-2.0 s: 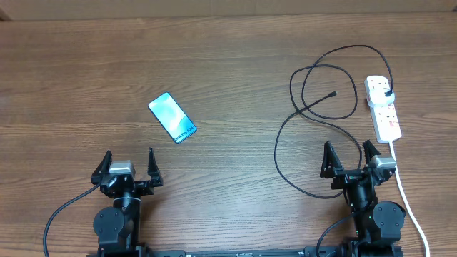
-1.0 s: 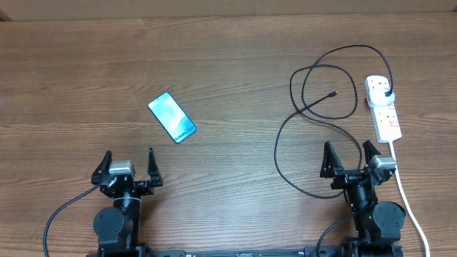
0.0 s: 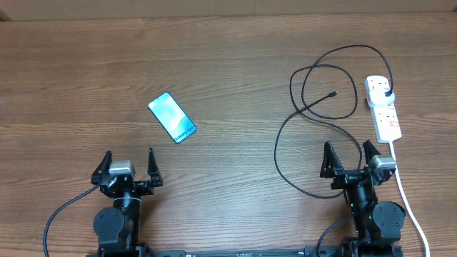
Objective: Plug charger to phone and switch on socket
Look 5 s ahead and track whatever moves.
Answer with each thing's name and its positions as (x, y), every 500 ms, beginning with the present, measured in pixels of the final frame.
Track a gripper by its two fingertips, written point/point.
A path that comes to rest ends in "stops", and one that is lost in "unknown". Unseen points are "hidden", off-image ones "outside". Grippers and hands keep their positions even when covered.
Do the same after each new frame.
robot's left gripper: (111, 153)/(150, 150) (111, 153)/(150, 150) (111, 153)/(150, 150) (112, 153)/(151, 150) (112, 151)/(151, 148) (111, 124)/(150, 120) (145, 104)/(183, 106) (152, 116)/(187, 110) (145, 117)/(179, 107) (145, 121)/(178, 109) (147, 111)/(180, 96)

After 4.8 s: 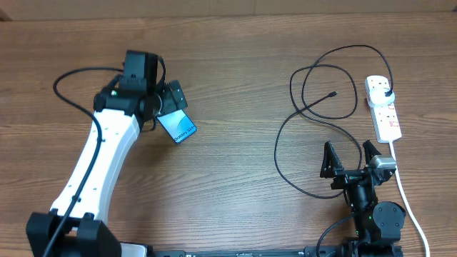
blue-screen smartphone: (172, 118) (173, 117) (174, 116) (174, 115) (174, 115) (174, 115) (173, 117) (172, 116) (173, 118) (176, 121) (179, 126)
robot's left gripper: (144, 111)/(178, 97) (157, 125)/(184, 107) (164, 126)/(184, 109) (163, 125)/(187, 112) (163, 124)/(189, 107) (161, 128)/(186, 113) (162, 126)/(184, 114) (162, 124)/(184, 114) (164, 127)/(186, 118) (168, 127)/(190, 120) (169, 131)/(192, 124)

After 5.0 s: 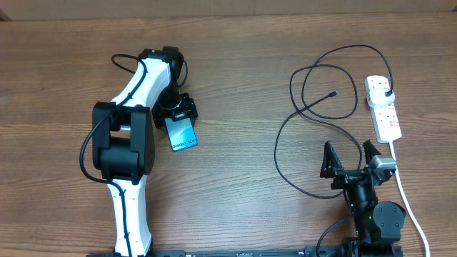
blue-screen smartphone: (179, 126) (182, 131) (185, 133) (187, 135) (190, 135) (193, 135) (198, 135) (206, 132) (213, 129) (217, 126) (219, 125)
robot's left gripper: (169, 131)/(192, 124) (172, 136)/(194, 130) (174, 134)/(197, 127) (178, 141)/(201, 134) (181, 141)/(204, 134) (183, 142)/(205, 134) (191, 141)/(212, 131) (200, 139)/(220, 126) (206, 136)/(225, 121) (211, 133)/(228, 117) (213, 133)/(229, 116)
robot's right gripper: (329, 143)/(365, 142) (329, 143)/(365, 142) (329, 143)/(365, 142) (329, 143)/(365, 142) (329, 143)/(365, 142) (329, 143)/(365, 142) (329, 143)/(365, 142) (329, 143)/(365, 142) (331, 141)/(368, 139) (307, 156)/(326, 147) (301, 162)/(314, 155)

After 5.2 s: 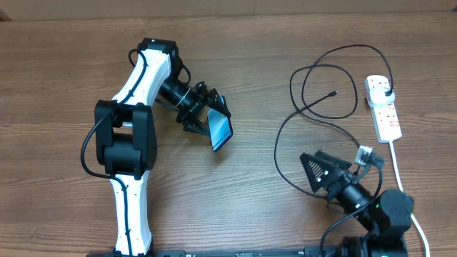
blue-screen smartphone: (219, 125) (219, 125) (219, 125) (219, 125) (219, 125) (219, 125) (219, 125) (218, 126) (243, 118) (238, 117) (238, 112)
robot's left gripper: (213, 133)/(229, 116) (213, 132)/(229, 115) (213, 132)/(229, 116) (213, 132)/(229, 116) (213, 132)/(229, 116) (213, 132)/(229, 116) (213, 132)/(229, 116) (209, 134)/(230, 115) (187, 108)/(213, 92) (96, 147)/(151, 141) (174, 142)/(196, 120)
robot's right gripper: (303, 155)/(317, 152) (264, 133)/(288, 138) (218, 133)/(245, 132) (212, 132)/(240, 137) (214, 125)/(237, 131) (210, 123)/(228, 127) (215, 127)/(221, 128) (221, 129)/(221, 129) (245, 123)/(245, 123) (239, 120)/(240, 121) (242, 115)/(242, 115)

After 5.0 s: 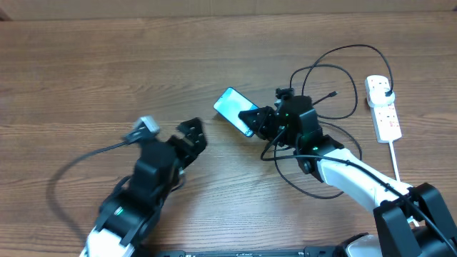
blue-screen smartphone: (238, 112) (233, 119) (228, 122) (223, 124) (221, 126) (218, 116) (227, 107) (233, 103) stops
robot's left gripper: (181, 141)/(202, 119) (218, 134)/(221, 106) (225, 129)/(225, 113) (223, 123)/(222, 117) (223, 121)/(223, 121) (216, 113)/(216, 113) (234, 94)/(234, 94) (235, 98)/(235, 98) stops
robot's right gripper: (243, 115)/(243, 115) (235, 123)/(235, 123) (227, 129)/(227, 129) (225, 129)/(225, 129) (226, 128)/(226, 131) (239, 115)/(244, 124) (267, 115)/(279, 124) (284, 86)/(315, 97) (312, 79)/(329, 92) (314, 93)/(325, 105) (321, 99)/(321, 99)

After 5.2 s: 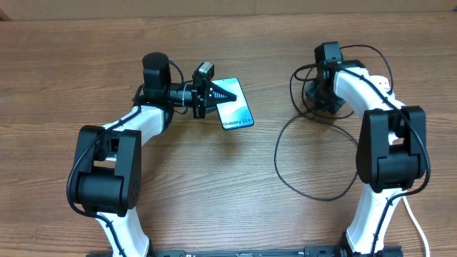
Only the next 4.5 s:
black charger cable: (326, 118) (327, 124) (325, 133) (322, 134) (321, 132) stops
robot's right gripper: (322, 103)/(322, 103) (312, 104)/(312, 104) (271, 175)/(271, 175) (256, 176)/(256, 176) (247, 166)/(247, 166) (244, 159)/(244, 159) (244, 158)/(244, 158) (243, 158)/(243, 158) stops

